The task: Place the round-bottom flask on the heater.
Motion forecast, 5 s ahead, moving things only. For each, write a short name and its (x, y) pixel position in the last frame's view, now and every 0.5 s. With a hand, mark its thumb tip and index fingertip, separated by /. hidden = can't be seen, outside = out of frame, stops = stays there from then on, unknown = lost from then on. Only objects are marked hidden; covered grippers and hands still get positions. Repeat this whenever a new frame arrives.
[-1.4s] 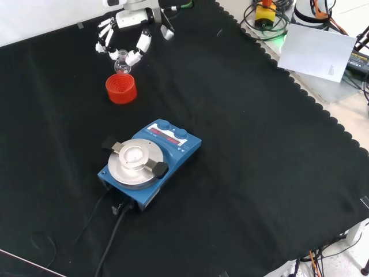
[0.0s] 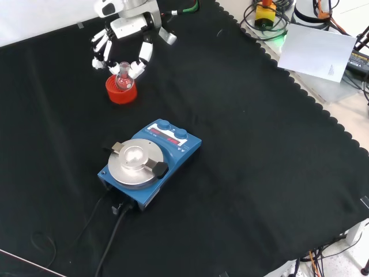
clear glass round-bottom flask: (125, 78) (126, 93) (127, 109) (128, 122) (131, 133) (133, 143) (133, 147) (133, 149) stops
white five-fingered robot hand: (131, 74)/(117, 72) (133, 90)/(118, 88) (135, 105)/(120, 105) (136, 118)/(121, 118) (139, 128)/(123, 130) (141, 138)/(125, 141) (141, 142)/(125, 144) (141, 144)/(125, 147) (141, 146)/(123, 149) (144, 142)/(116, 146) (148, 137)/(108, 143)

